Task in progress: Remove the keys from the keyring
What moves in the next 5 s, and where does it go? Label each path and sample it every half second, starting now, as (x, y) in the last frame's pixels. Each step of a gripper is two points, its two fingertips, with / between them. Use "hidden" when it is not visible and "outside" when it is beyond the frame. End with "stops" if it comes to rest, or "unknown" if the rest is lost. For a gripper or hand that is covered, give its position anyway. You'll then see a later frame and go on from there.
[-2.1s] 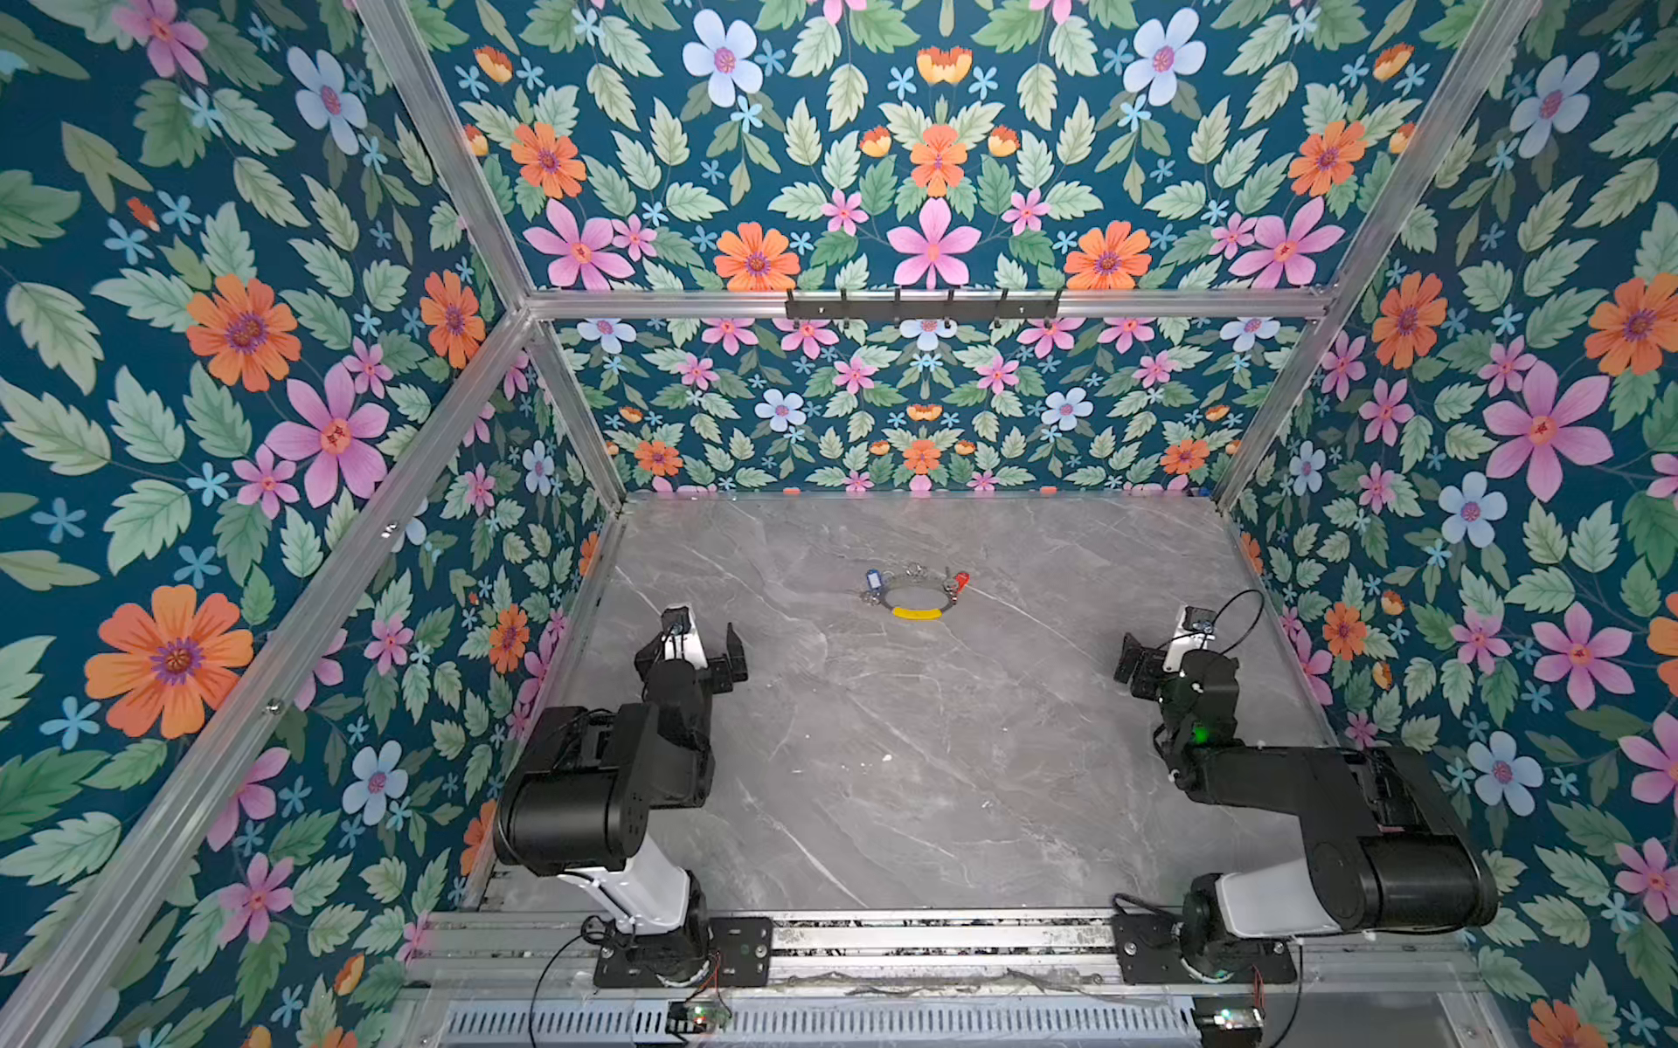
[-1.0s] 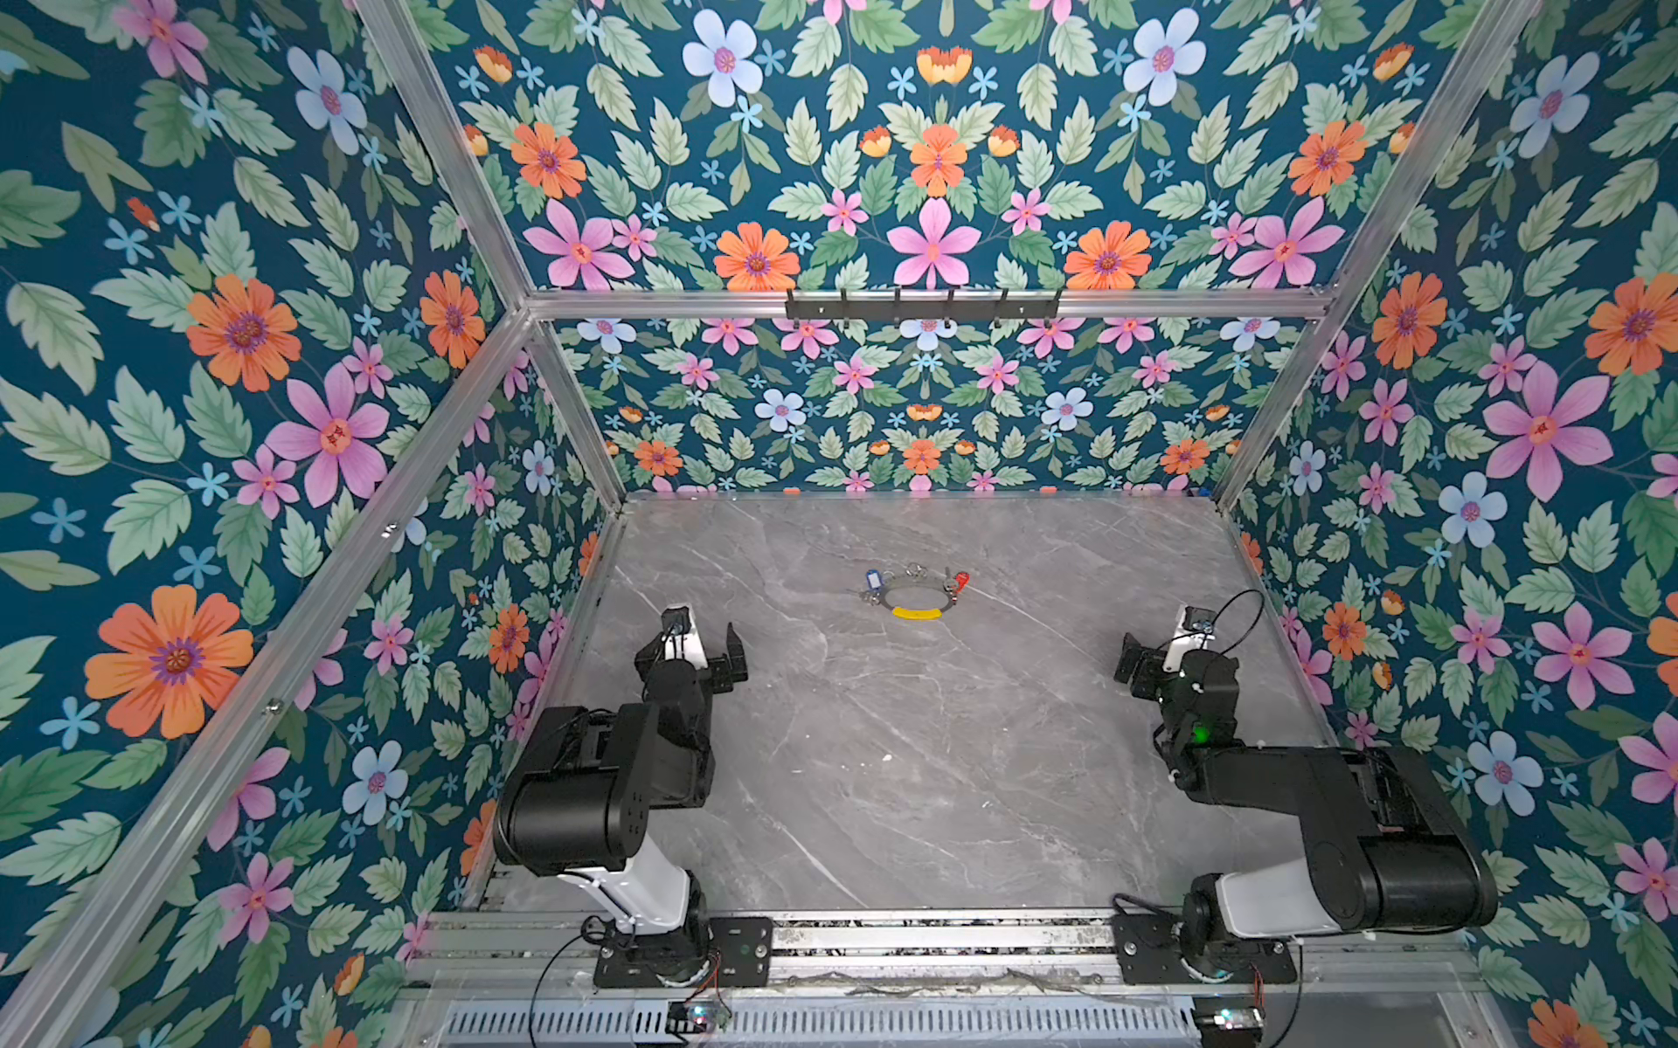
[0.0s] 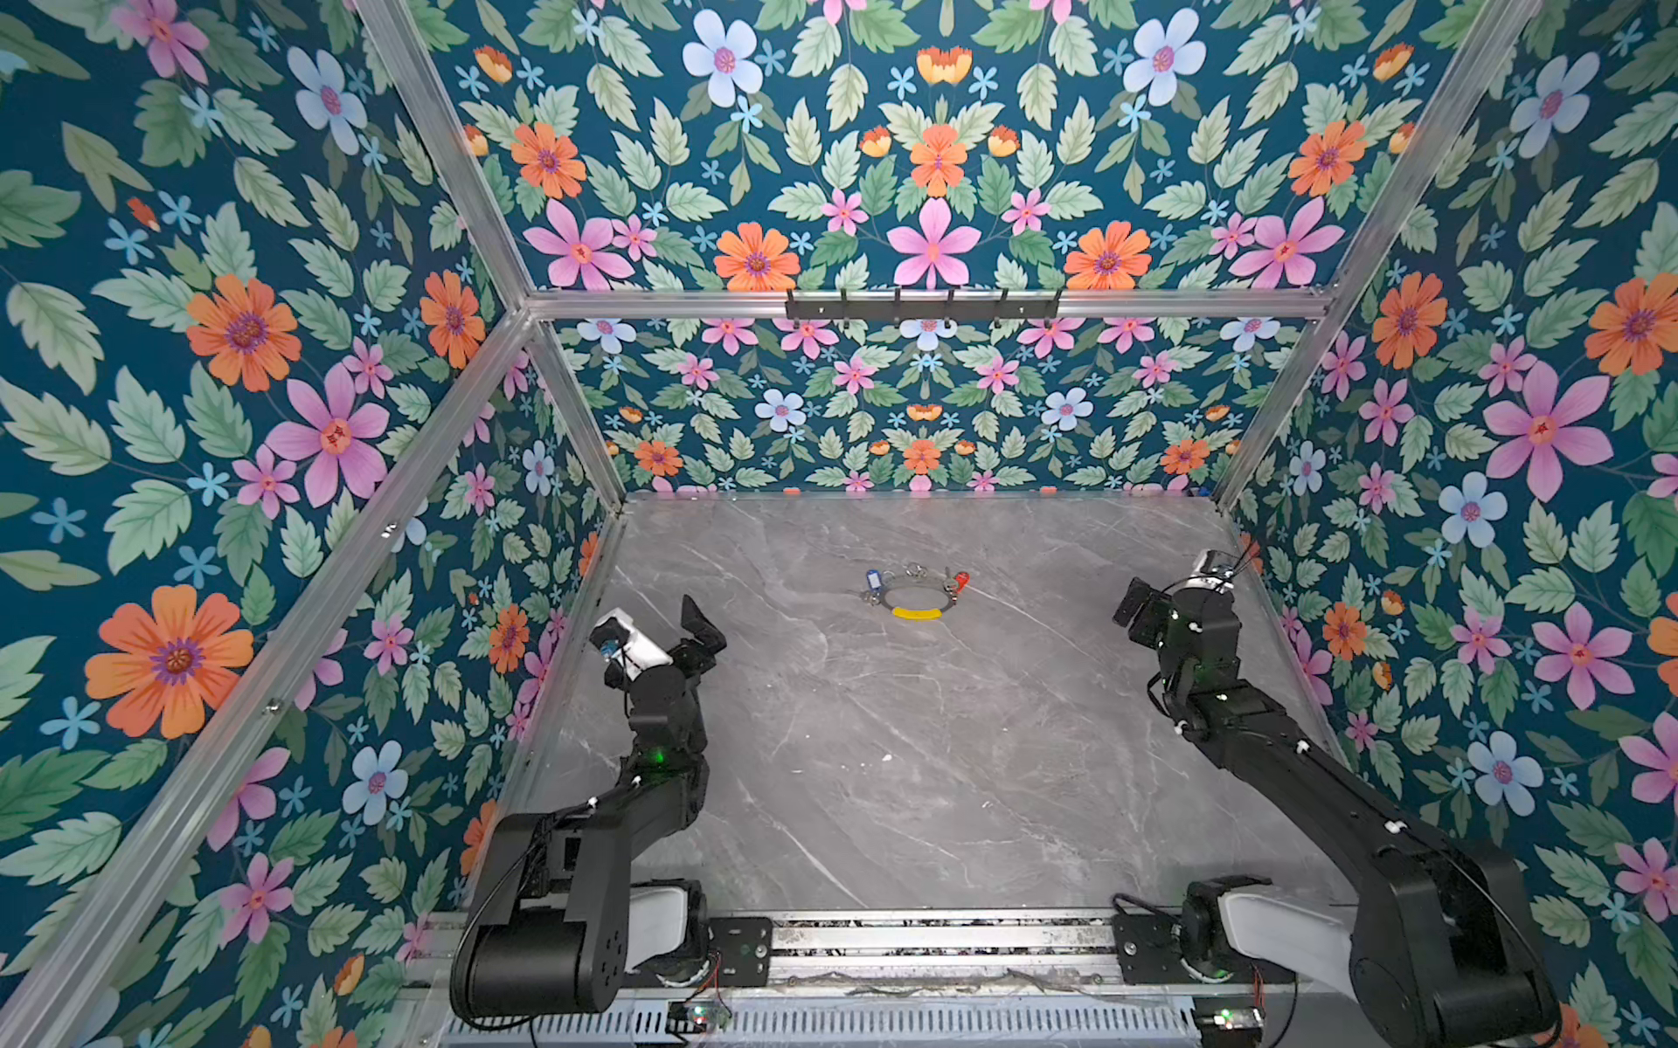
large metal keyring with yellow grip: (915, 597) (915, 597) (915, 597) (915, 597) (915, 597) (915, 597) (917, 598) (920, 600) (958, 655) (968, 658) (980, 666)
key with blue tag: (873, 584) (873, 584) (873, 584) (873, 584) (873, 584) (873, 584) (876, 587) (881, 592) (930, 700) (953, 700) (977, 702)
key with red tag: (957, 584) (957, 584) (957, 584) (957, 584) (957, 584) (957, 584) (959, 586) (962, 589) (976, 624) (986, 629) (989, 632)
robot's left gripper: (630, 635)/(684, 600) (673, 617)/(706, 581) (760, 609)/(782, 587) (792, 635)/(822, 617) (804, 643)/(830, 627) (809, 641)/(833, 626) (813, 640)/(835, 625) (825, 634)/(845, 620) (864, 623)/(881, 616) (921, 620)/(955, 633) (935, 629)/(971, 646)
robot's right gripper: (1138, 583)/(1202, 608) (1101, 596)/(1150, 622) (1009, 623)/(1043, 630) (956, 596)/(977, 600) (950, 597)/(966, 599) (952, 596)/(961, 596) (955, 602)/(956, 602) (957, 600)/(958, 600) (974, 609)/(975, 609) (990, 614)/(990, 614) (990, 619)/(991, 619)

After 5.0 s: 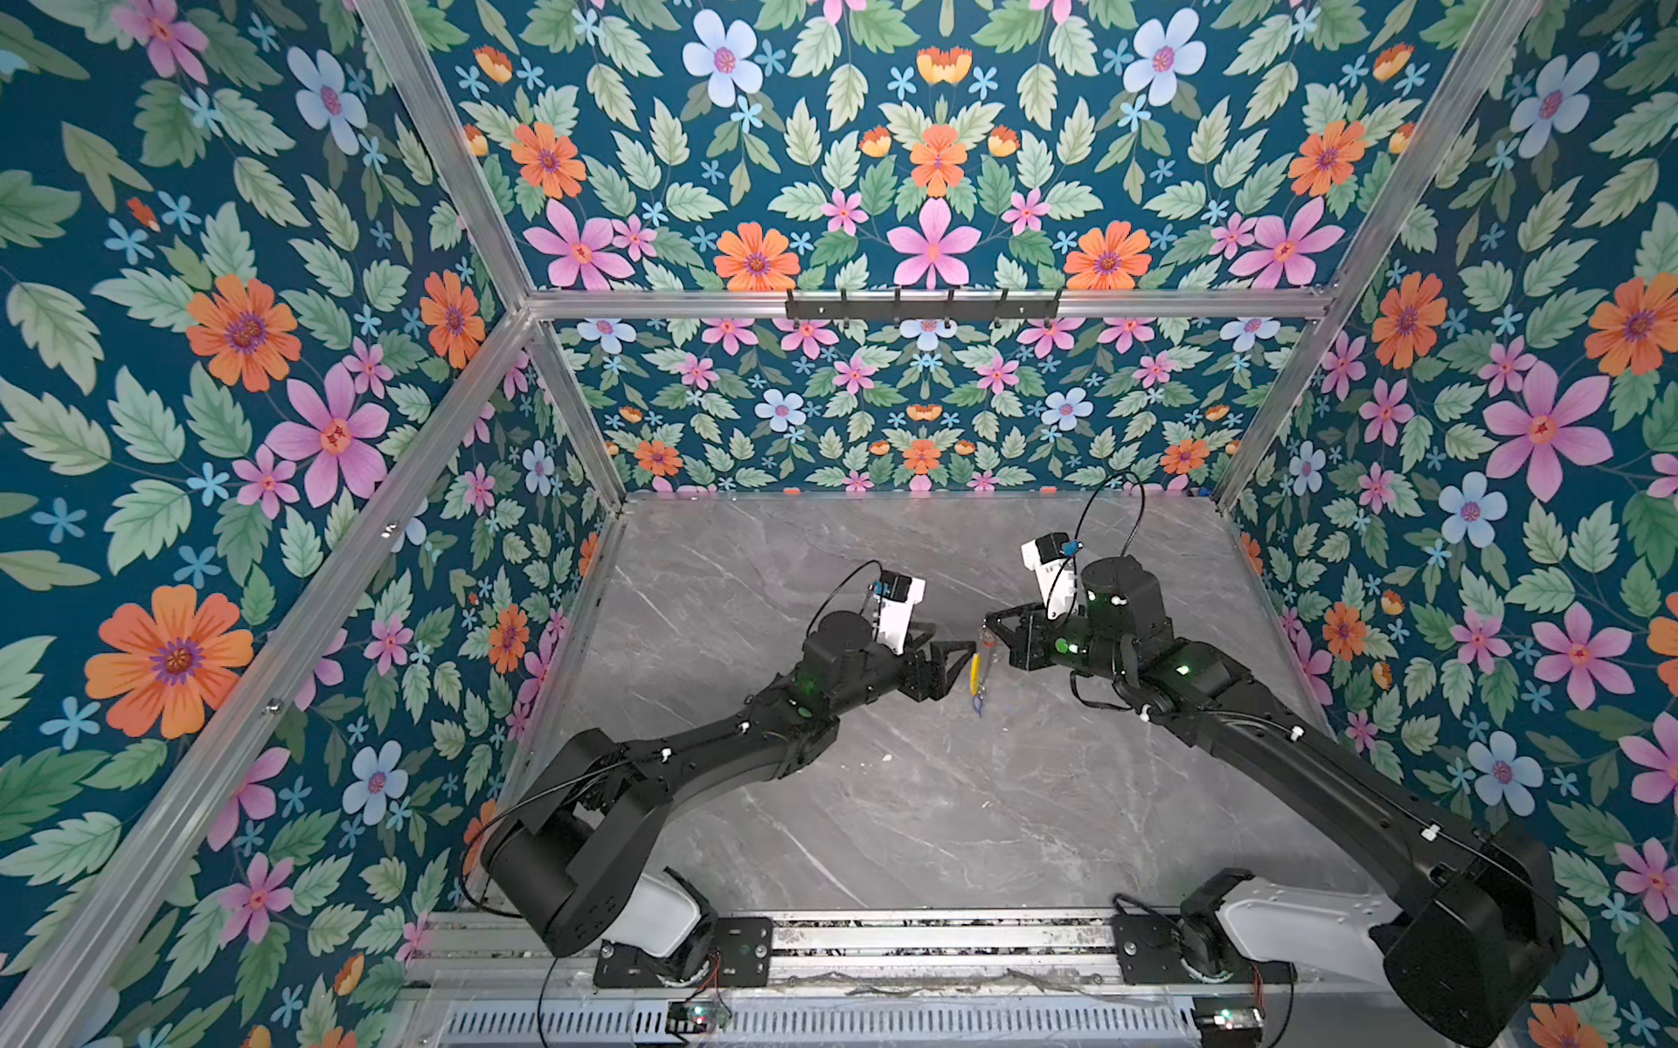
large metal keyring with yellow grip: (981, 665) (968, 670) (968, 668) (981, 663) (949, 642) (929, 603) stops
key with blue tag: (978, 702) (968, 707) (960, 702) (986, 720) (968, 700) (963, 641) (960, 634) (950, 649) (962, 638) (964, 646) (962, 662)
key with red tag: (989, 631) (989, 634) (989, 631) (981, 621) (939, 605) (885, 581) (878, 579) (869, 569) (880, 576) stops
robot's left gripper: (936, 628)/(973, 646) (939, 630)/(976, 653) (961, 637)/(982, 651) (970, 641)/(972, 642) (930, 619)/(932, 619) (905, 585)/(906, 585) stops
robot's right gripper: (989, 619)/(990, 619) (989, 617)/(990, 617) (988, 615)/(988, 615) (979, 606)/(985, 605) (988, 610)/(1013, 607) (979, 645)/(999, 636) (956, 656)/(975, 639) (957, 639)/(969, 628) stops

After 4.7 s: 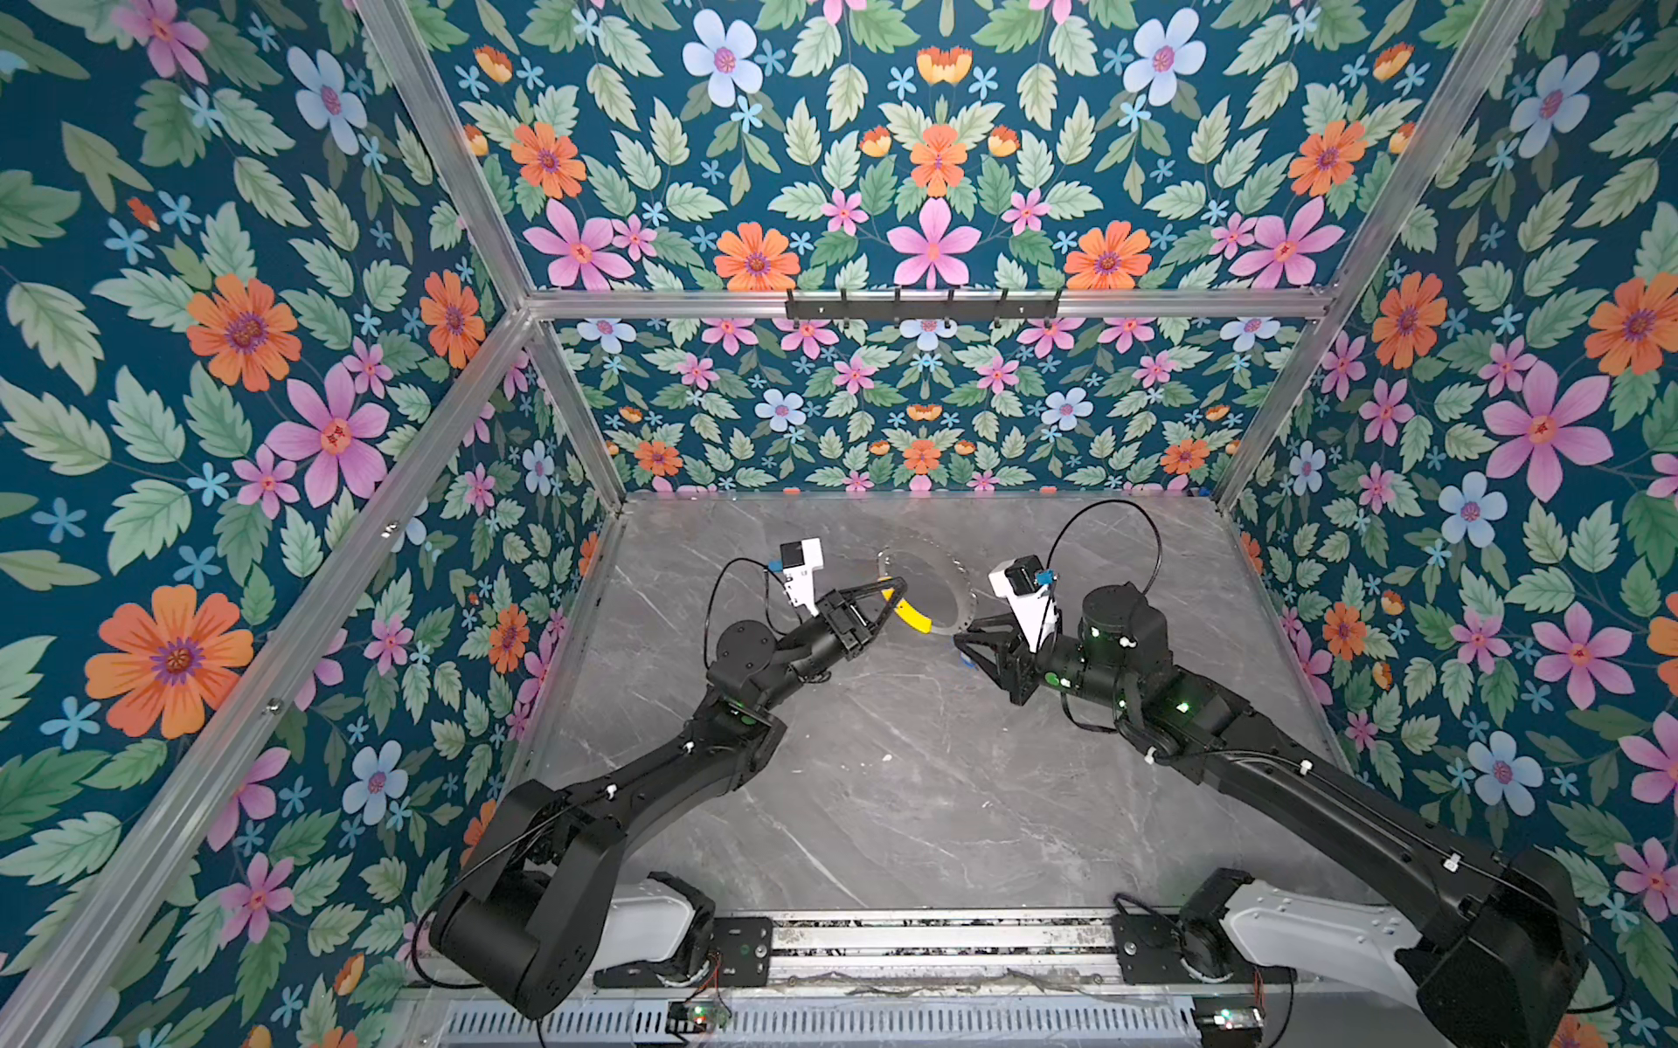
large metal keyring with yellow grip: (926, 600) (926, 603) (936, 603) (953, 647) (970, 691) (981, 723) (970, 707) (960, 692) (954, 699) stops
key with red tag: (878, 579) (881, 582) (886, 579) (928, 659) (970, 738) (999, 794) (974, 753) (949, 713) (953, 729) (955, 742) (957, 753)
robot's left gripper: (902, 583)/(902, 582) (901, 586)/(901, 585) (900, 583)/(902, 576) (878, 575)/(890, 569) (932, 602)/(932, 610) (953, 626)/(951, 635) (960, 638)/(956, 647) (961, 642)/(959, 649) (964, 638)/(964, 644) stops
robot's right gripper: (956, 639)/(968, 628) (959, 636)/(960, 635) (973, 637)/(974, 637) (977, 646)/(978, 646) (987, 653)/(988, 652) (973, 654)/(973, 654) stops

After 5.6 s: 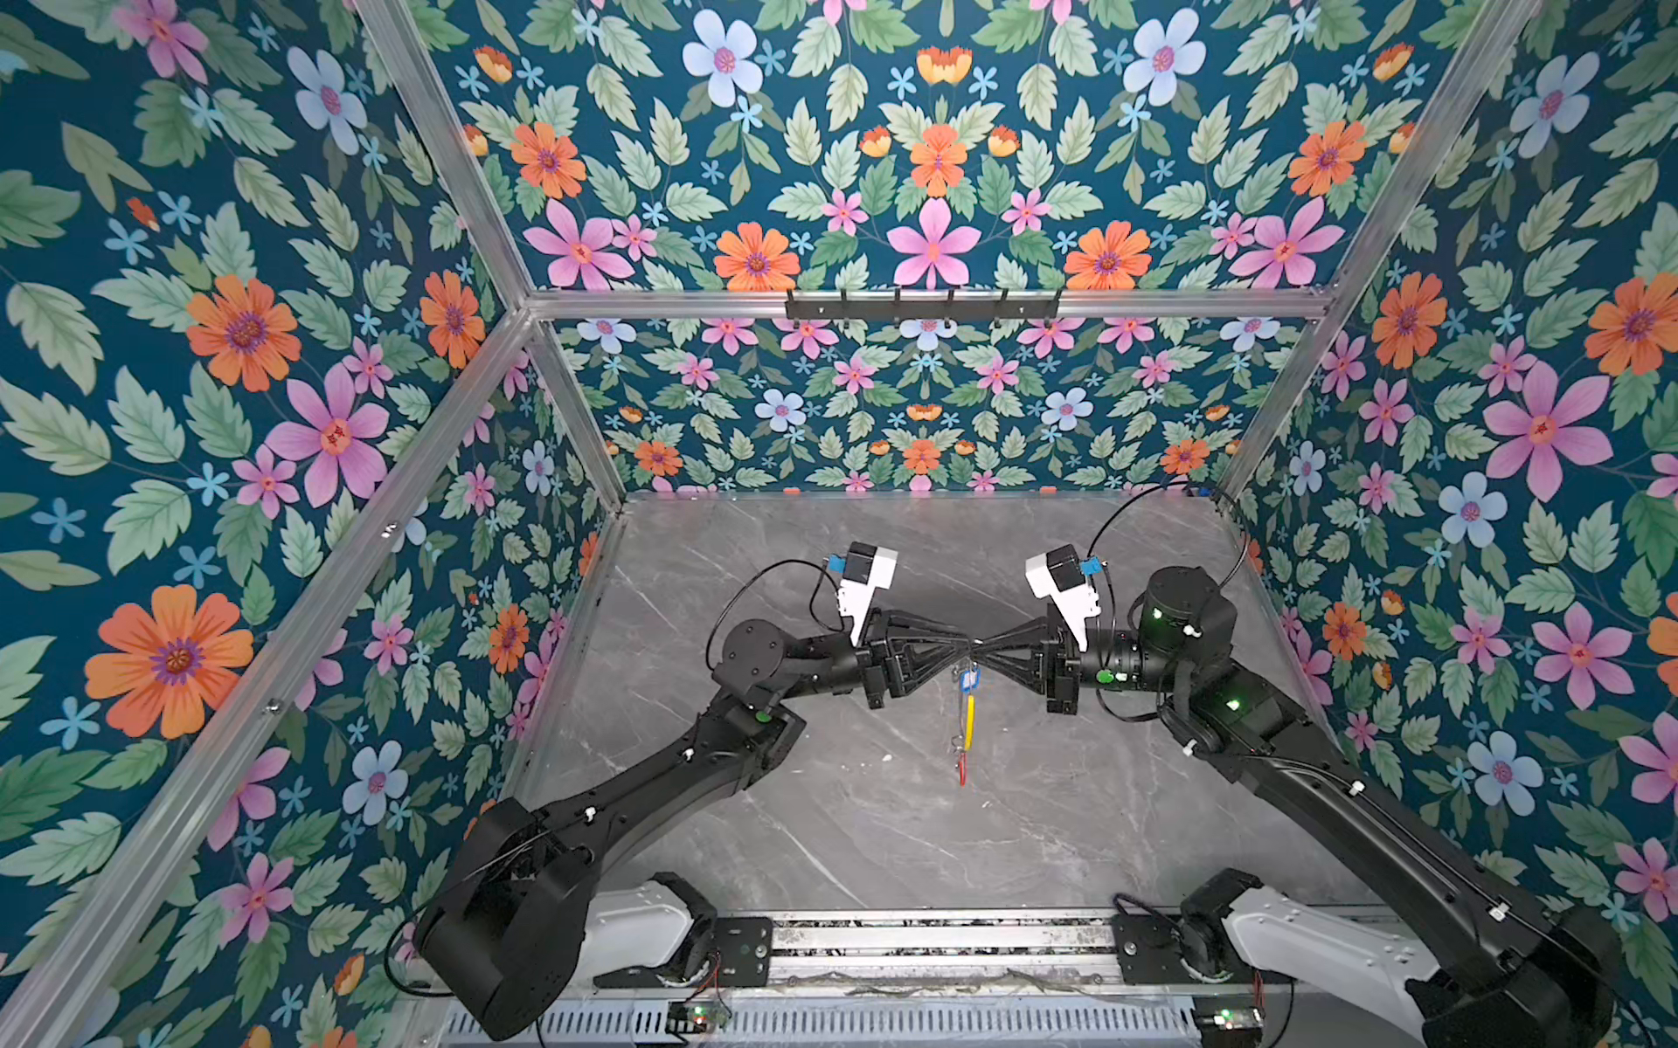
large metal keyring with yellow grip: (965, 710) (967, 712) (968, 694) (968, 707) (965, 702) (970, 673) (957, 692) (957, 692) (955, 689) (966, 700) (972, 723)
key with red tag: (960, 765) (957, 763) (960, 723) (962, 765) (954, 755) (965, 705) (954, 741) (954, 760) (938, 739) (963, 736) (965, 784)
robot's left gripper: (967, 633)/(967, 642) (960, 633)/(963, 644) (964, 642)/(965, 649) (967, 645)/(967, 646) (959, 638)/(959, 639) (951, 635)/(951, 635) (948, 635)/(948, 635) (947, 635)/(947, 635) (944, 640)/(944, 640) (926, 616)/(933, 634) (942, 628)/(947, 648)
robot's right gripper: (972, 651)/(972, 650) (977, 656)/(977, 655) (972, 651)/(972, 649) (970, 648)/(970, 646) (969, 659)/(971, 639) (991, 631)/(1002, 607) (977, 632)/(976, 619) (964, 644)/(963, 636) (959, 638)/(959, 637) (977, 646)/(977, 646) (973, 668)/(973, 667)

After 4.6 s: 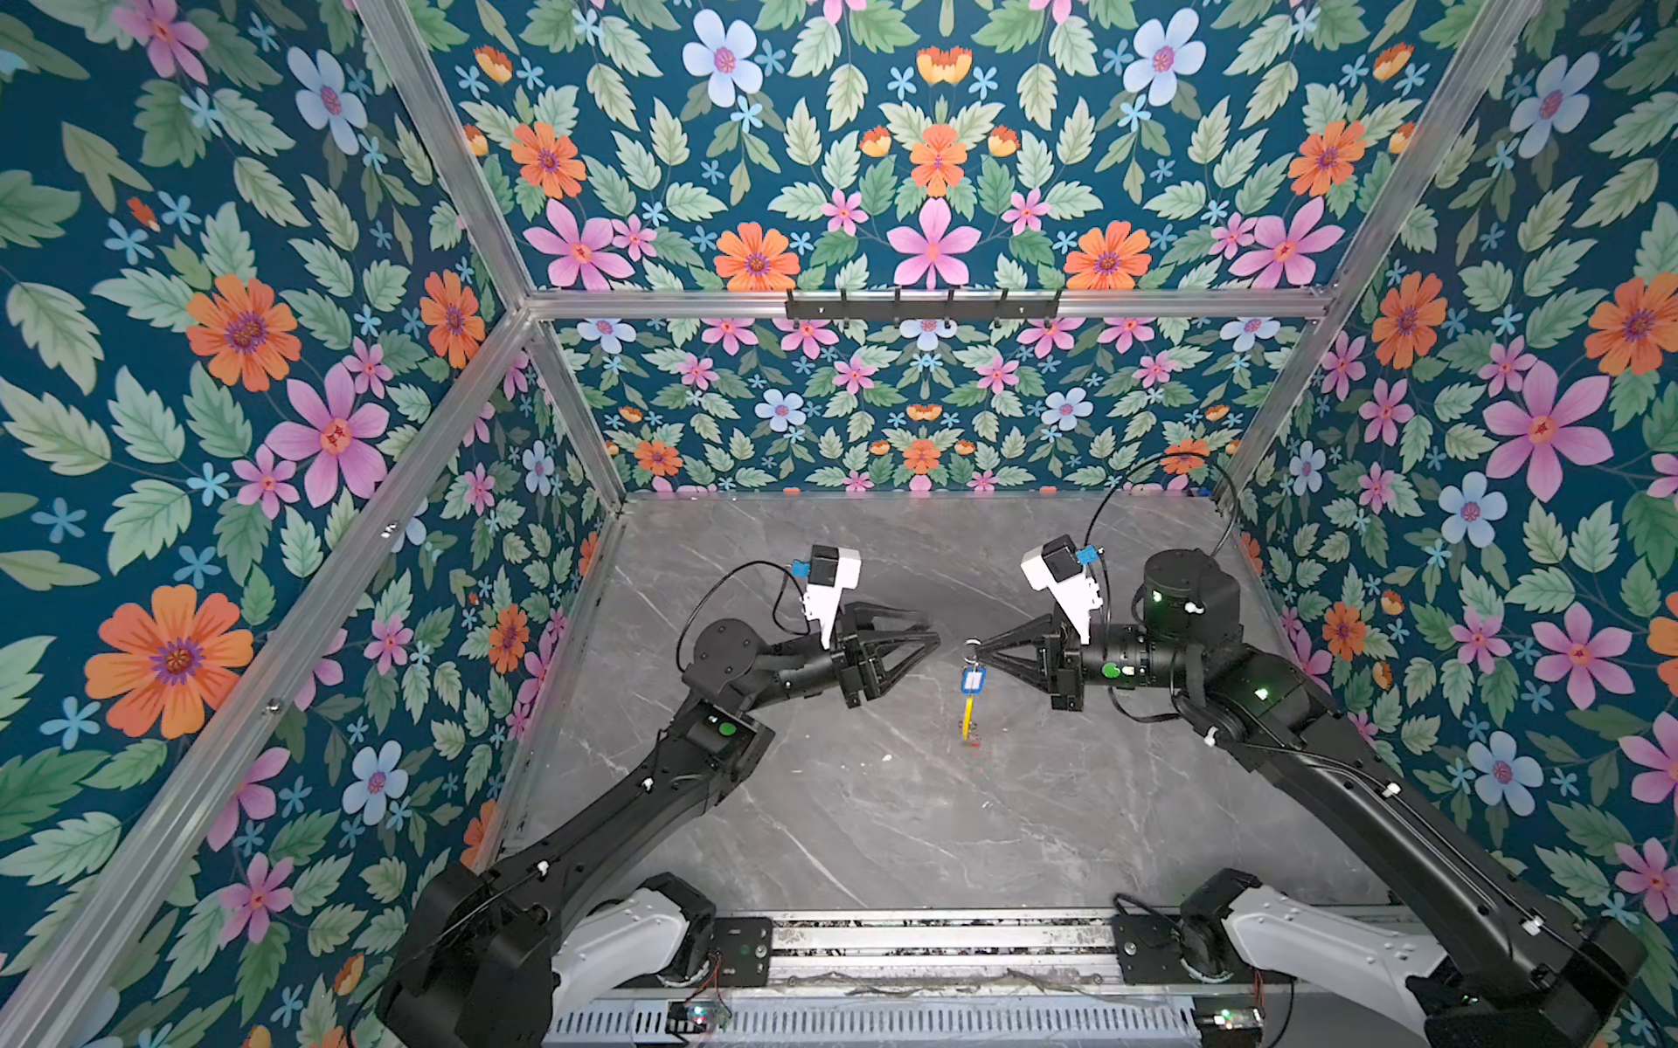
large metal keyring with yellow grip: (968, 702) (973, 726) (971, 719) (969, 711) (963, 700) (956, 689) stops
key with red tag: (968, 736) (965, 791) (966, 772) (967, 753) (961, 743) (956, 733) (951, 725) (947, 724) (944, 723) (950, 723) (938, 738)
robot's left gripper: (930, 619)/(937, 638) (943, 632)/(949, 651) (952, 657)/(954, 666) (954, 660)/(955, 664) (958, 666)/(958, 666) (939, 645)/(939, 645) (932, 634)/(932, 634) (929, 626)/(929, 626) stops
robot's right gripper: (978, 651)/(978, 650) (971, 668)/(972, 668) (966, 665)/(966, 664) (966, 665)/(966, 665) (961, 668)/(961, 667) (964, 679)/(978, 650) (949, 675)/(960, 654) stops

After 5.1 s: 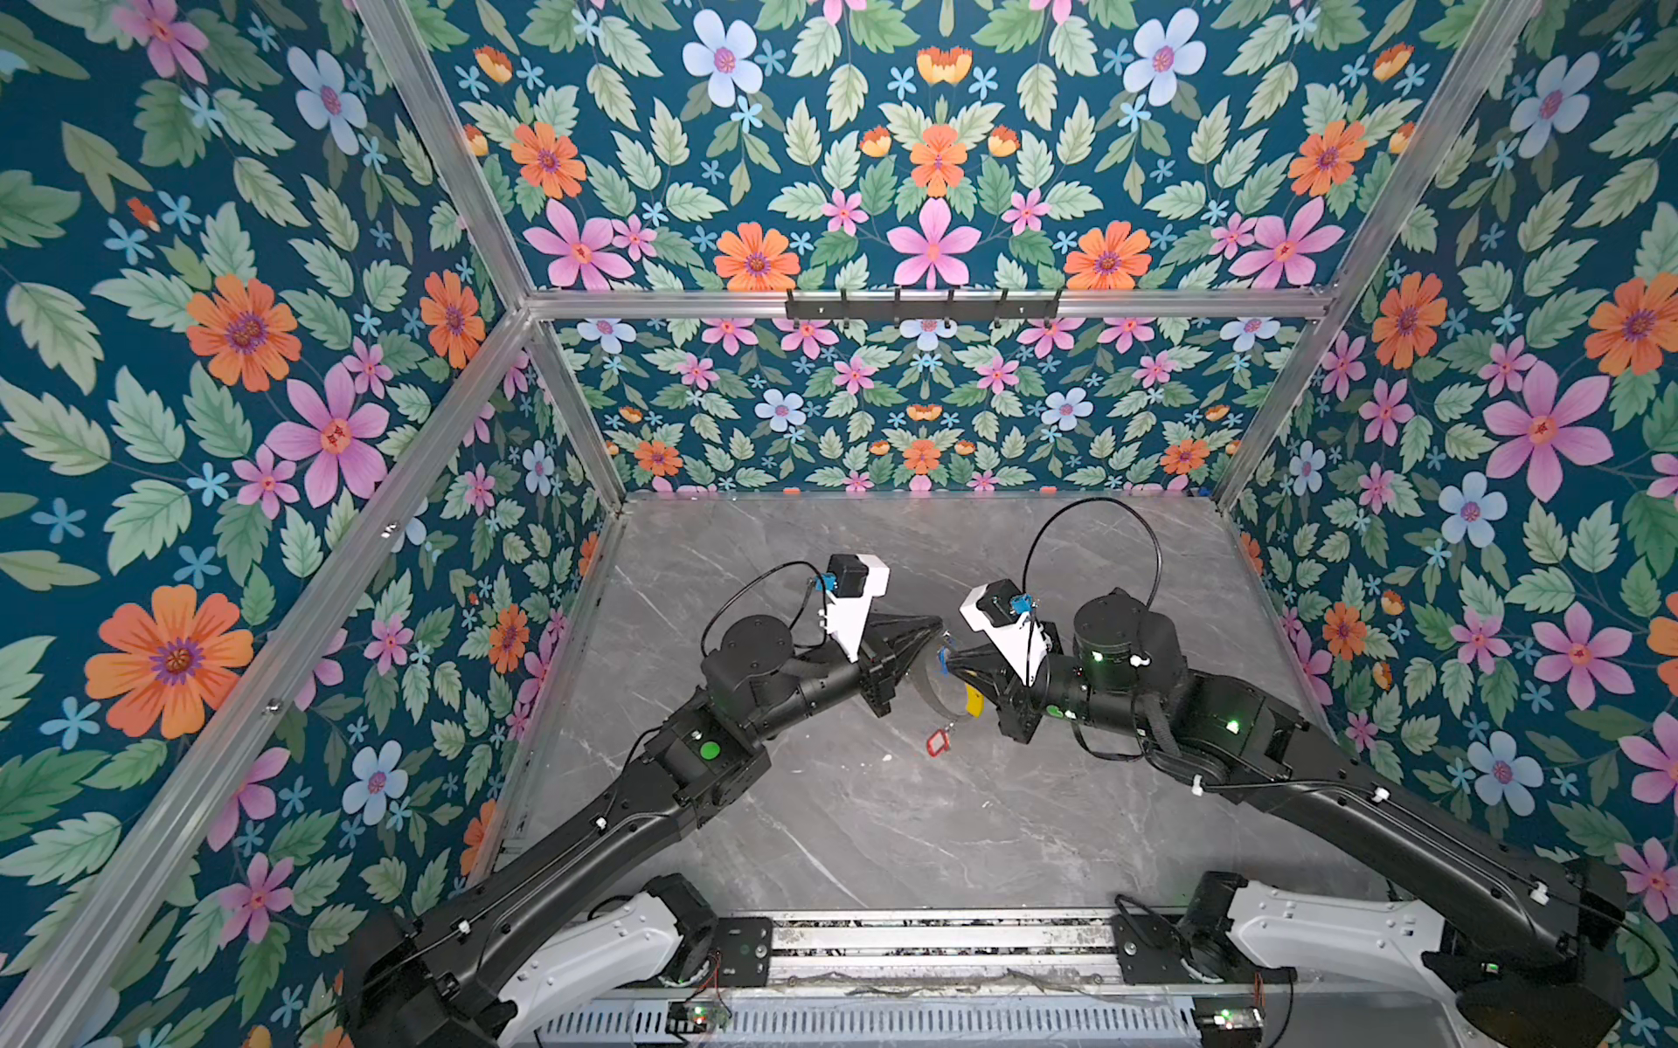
large metal keyring with yellow grip: (949, 679) (941, 681) (952, 702) (953, 697) (937, 703) (944, 703) (957, 710) (966, 720) (969, 735) (963, 723) (947, 700)
key with blue tag: (949, 660) (944, 655) (954, 663) (952, 674) (951, 676) (953, 681) (959, 688) (970, 696) (969, 707) (963, 704) (952, 681)
key with red tag: (936, 741) (931, 726) (952, 757) (959, 743) (940, 755) (934, 742) (946, 744) (955, 760) (970, 803) (952, 756) (939, 726)
robot's left gripper: (940, 621)/(940, 621) (933, 627)/(933, 627) (941, 634)/(941, 634) (940, 642)/(940, 642) (940, 644)/(940, 644) (940, 645)/(940, 645) (945, 627)/(946, 653) (961, 658)/(961, 674) (965, 667)/(964, 676) (967, 675)/(967, 675) (945, 656)/(945, 656)
robot's right gripper: (948, 667)/(950, 665) (959, 682)/(975, 649) (974, 630)/(976, 603) (964, 642)/(960, 628) (954, 643)/(953, 638) (953, 648)/(953, 647) (978, 665)/(978, 665) (976, 668)/(976, 667) (978, 668)/(978, 668) (973, 673)/(973, 672) (981, 682)/(993, 648)

